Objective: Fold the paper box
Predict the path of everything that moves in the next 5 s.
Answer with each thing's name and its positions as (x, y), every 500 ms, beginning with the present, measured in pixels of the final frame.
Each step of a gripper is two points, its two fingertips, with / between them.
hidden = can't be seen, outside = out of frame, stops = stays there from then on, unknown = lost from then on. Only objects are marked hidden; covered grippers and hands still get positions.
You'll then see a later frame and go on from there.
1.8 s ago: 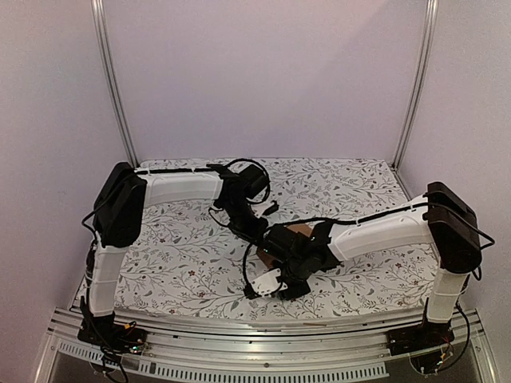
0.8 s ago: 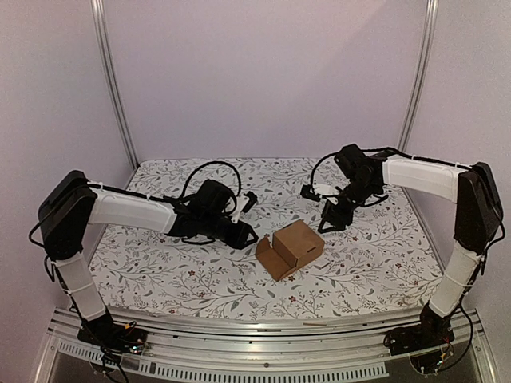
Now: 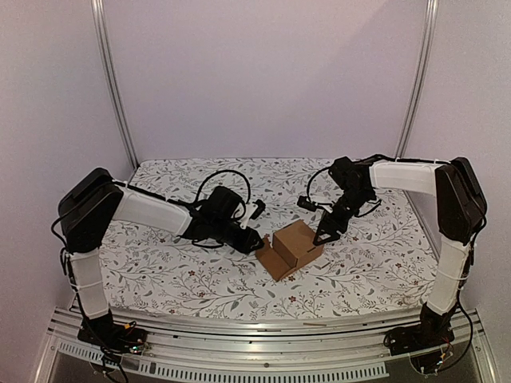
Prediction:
brown cardboard box: (292, 249) (293, 249) (292, 249) (292, 250) (288, 248) (286, 247) (284, 245) stops
robot's left gripper: (257, 242)/(262, 245) (259, 247)/(260, 248) (261, 248)/(262, 248) (260, 251)/(261, 251) (259, 252)/(259, 252) (258, 252)/(258, 252) (256, 251)/(256, 251) (256, 249)/(256, 249) (254, 253)/(255, 253) (257, 248)/(258, 248) (256, 249)/(257, 249)
robot's right gripper: (316, 243)/(319, 233) (315, 244)/(319, 234) (321, 257)/(319, 238) (305, 272)/(301, 252) (297, 271)/(294, 253) (294, 264)/(292, 252) (292, 263)/(290, 251) stops

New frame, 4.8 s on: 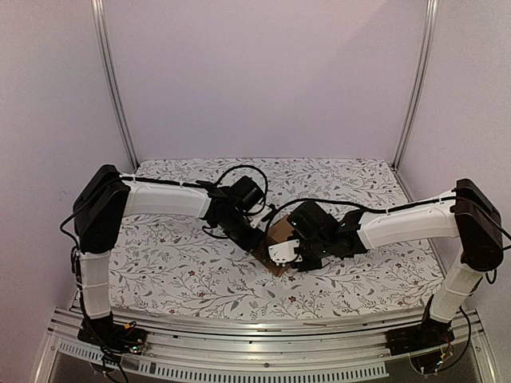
robot's left gripper: (258, 248)/(258, 248) (255, 249)/(255, 249) (255, 247)/(256, 247) (258, 243)/(258, 243) (260, 241)/(260, 241) (260, 241)/(260, 241) (259, 242)/(260, 242) (260, 240)/(260, 240) (260, 238)/(261, 238) (266, 234)/(266, 234) (263, 240)/(263, 240)
robot's right gripper: (290, 262)/(288, 250) (289, 262)/(287, 250) (289, 262)/(287, 250) (289, 262)/(287, 250) (289, 260)/(287, 250) (288, 259)/(287, 249) (288, 260)/(287, 249) (289, 255)/(288, 246) (288, 258)/(287, 246) (284, 264)/(282, 252) (281, 270)/(278, 259)

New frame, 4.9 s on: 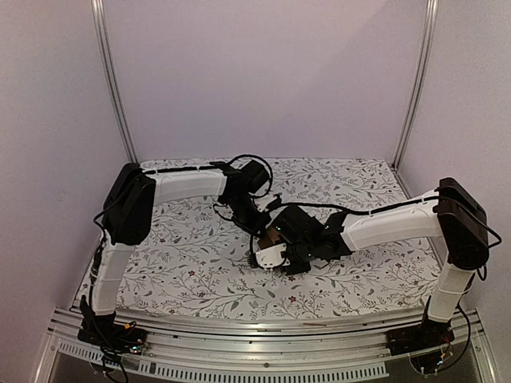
brown cardboard box: (283, 243) (286, 243) (288, 243) (289, 250) stops
robot's left gripper: (264, 238)/(264, 238) (258, 244)/(258, 244) (260, 241)/(260, 241) (256, 254)/(256, 254) (258, 254)/(259, 254) (259, 255)/(259, 255) (259, 256)/(259, 256) (260, 253)/(260, 253) (264, 248)/(264, 248) (252, 233)/(260, 240) (279, 255)/(290, 265)
robot's right gripper: (281, 266)/(279, 255) (280, 281)/(277, 269) (290, 267)/(287, 251) (310, 232)/(317, 220) (305, 246)/(311, 239) (303, 246)/(309, 240) (302, 246)/(308, 241) (302, 246)/(307, 241) (301, 248)/(306, 241) (302, 247)/(307, 241) (311, 236)/(318, 229)

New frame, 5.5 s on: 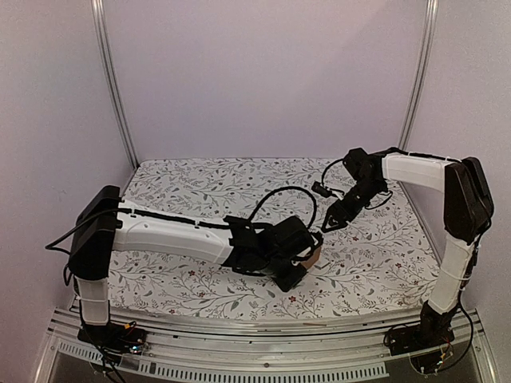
robot's left gripper: (292, 269)/(300, 278) (295, 276)/(298, 280) (296, 279)/(296, 279) (289, 282)/(289, 282) (281, 282)/(281, 282) (276, 282)/(276, 282) (273, 284)/(274, 285) (277, 282)/(278, 284) (274, 284)/(275, 284) (277, 281)/(277, 281) (279, 280)/(279, 280)
robot's right gripper: (323, 230)/(330, 224) (321, 234)/(327, 229) (315, 240)/(321, 237) (309, 247)/(312, 246) stops

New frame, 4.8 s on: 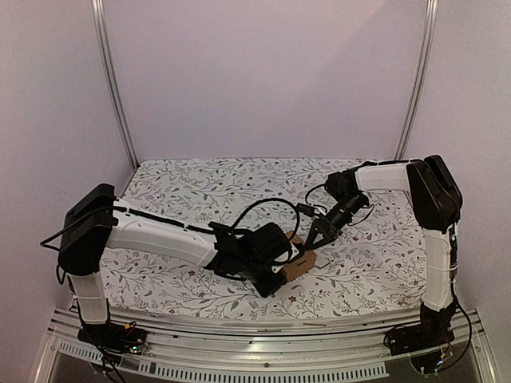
robot's left gripper: (278, 281)/(278, 281) (280, 280)/(280, 280) (280, 278)/(280, 278) (283, 276)/(283, 277) (275, 260)/(281, 268) (237, 240)/(247, 247) (253, 246)/(261, 252) (255, 253)/(259, 256) (259, 256)/(259, 256) stops
robot's right gripper: (307, 249)/(310, 249) (307, 249)/(310, 249) (307, 248)/(310, 249) (307, 248)/(310, 248) (307, 248)/(310, 248) (309, 246)/(315, 244) (311, 237)/(319, 232) (306, 242)/(314, 236) (302, 246)/(308, 242) stops

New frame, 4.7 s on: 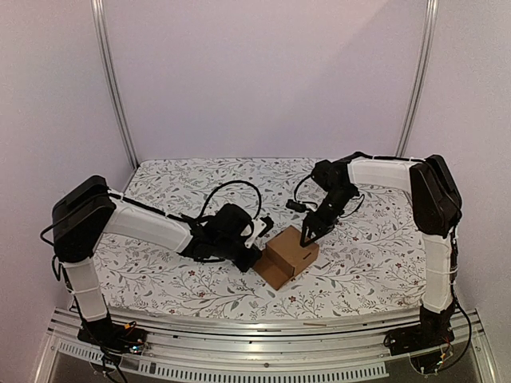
robot's left gripper: (260, 257)/(260, 257) (260, 257)/(260, 257) (264, 256)/(264, 256) (269, 254)/(269, 255) stops
robot's right gripper: (302, 246)/(308, 243) (301, 247)/(306, 244) (305, 244)/(312, 236) (322, 226)/(328, 201) (321, 265)/(314, 236) (312, 283)/(301, 254) (307, 276)/(301, 257) (302, 272)/(298, 256) (300, 269)/(297, 256) (299, 271)/(297, 255) (300, 274)/(296, 257)

